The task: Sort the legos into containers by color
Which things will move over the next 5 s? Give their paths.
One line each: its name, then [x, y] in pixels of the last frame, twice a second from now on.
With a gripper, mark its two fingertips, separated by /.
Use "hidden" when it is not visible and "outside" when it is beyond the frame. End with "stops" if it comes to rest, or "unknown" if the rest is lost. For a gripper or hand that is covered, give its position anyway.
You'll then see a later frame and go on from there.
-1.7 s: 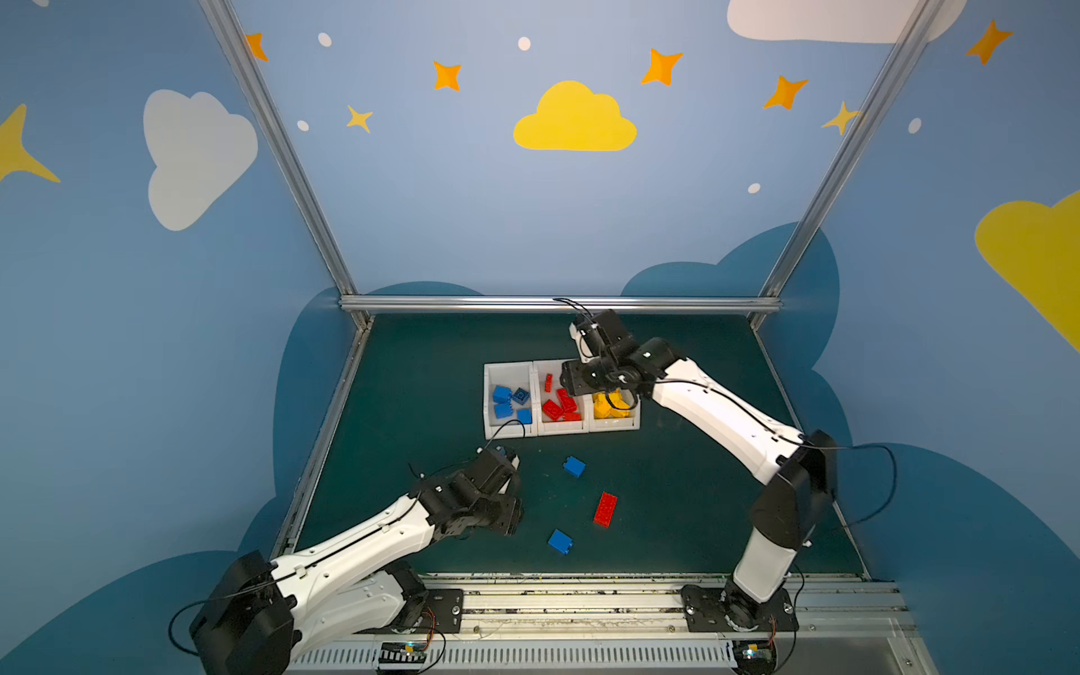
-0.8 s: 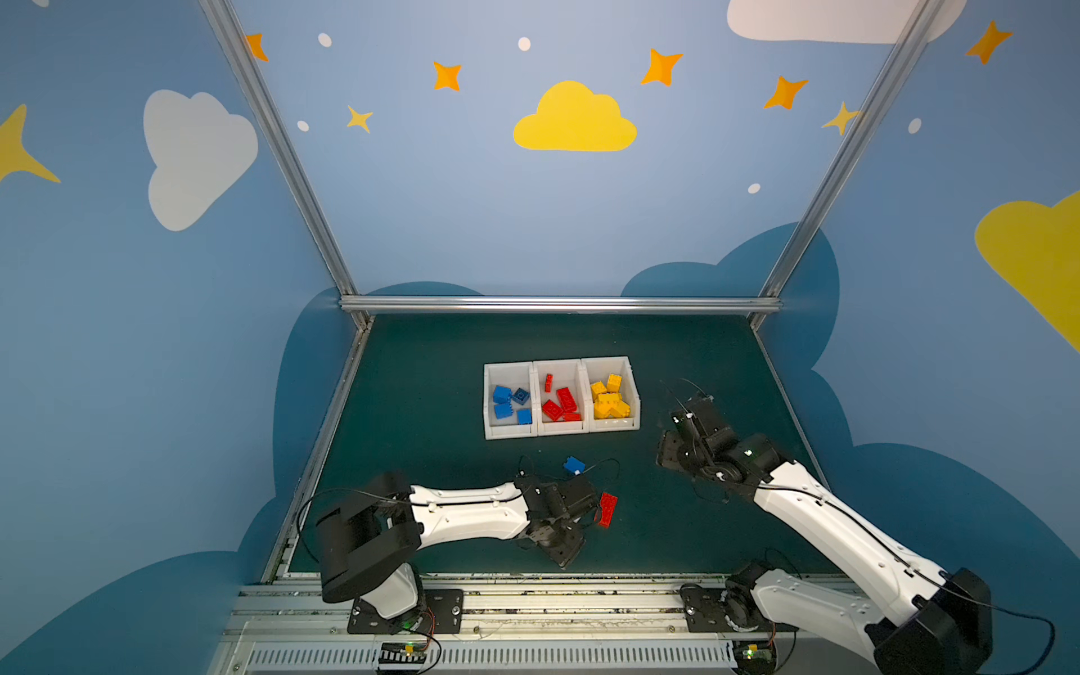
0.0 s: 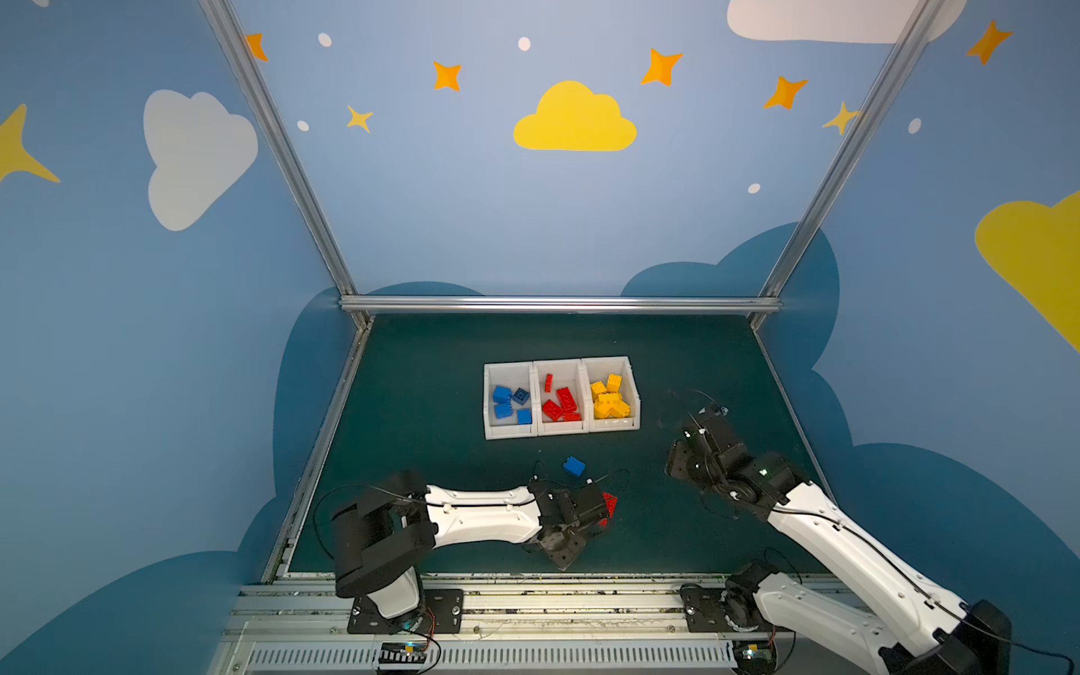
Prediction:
red lego brick: [604, 510] [604, 510] [604, 510] [604, 510] [604, 510] [604, 510] [604, 510] [610, 512] [611, 502] [595, 468] [581, 432]
left gripper: [575, 547]/[562, 562] [553, 467]/[541, 486] [537, 426]/[528, 445] [523, 395]/[516, 412] [519, 395]/[513, 416] [509, 408]/[504, 431] [502, 421]/[497, 445] [501, 427]/[496, 452] [501, 429]/[496, 454] [499, 432]/[495, 457] [496, 440]/[492, 466]
right gripper: [673, 449]/[667, 474] [680, 453]/[674, 477] [679, 453]/[672, 478] [677, 452]/[668, 478] [663, 454]/[656, 479] [627, 465]/[625, 487] [591, 490]/[606, 502] [594, 511]/[621, 512] [599, 502]/[622, 502] [582, 465]/[603, 466] [565, 421]/[585, 425]

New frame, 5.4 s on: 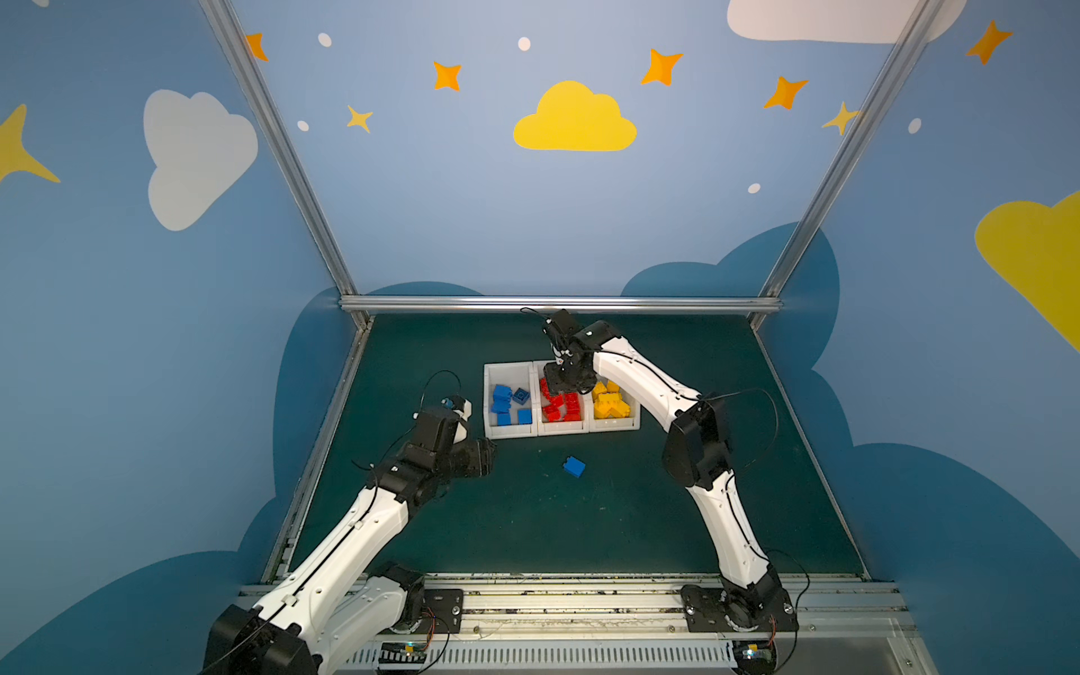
left gripper: [494, 447]/[489, 472] [498, 448]/[493, 474] [513, 456]/[506, 483] [542, 465]/[533, 490] [573, 465]/[561, 487] [586, 465]/[571, 484] [587, 466]/[572, 483] [581, 463]/[569, 480] [557, 443]/[549, 461] [525, 395]/[518, 412] [517, 395]/[512, 416]
right gripper: [552, 386]/[570, 391] [553, 375]/[568, 389] [575, 378]/[581, 400] [614, 399]/[615, 422] [645, 416]/[643, 438] [651, 417]/[648, 441] stops

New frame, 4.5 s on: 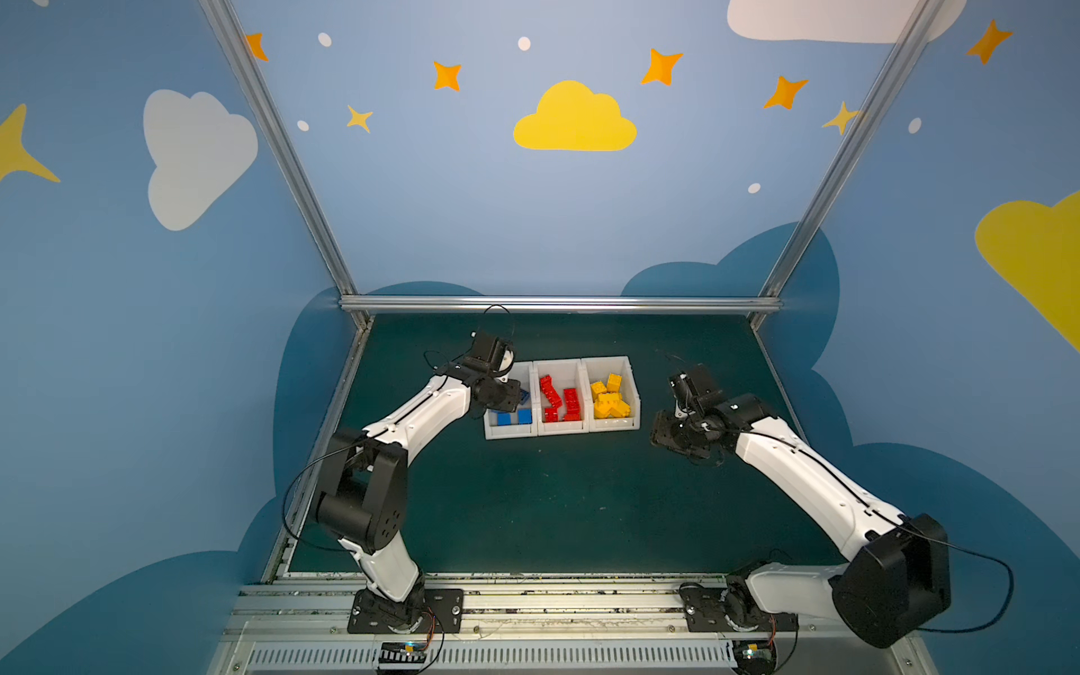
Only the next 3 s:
left gripper: [525, 395]/[518, 412] [517, 395]/[512, 416] [510, 395]/[506, 420] [482, 406]/[482, 430] [455, 417]/[458, 440] stops
right gripper: [656, 420]/[653, 444] [659, 420]/[656, 444] [661, 420]/[658, 444] [673, 420]/[669, 443] [684, 420]/[679, 442] [689, 419]/[684, 440] [691, 415]/[686, 436]

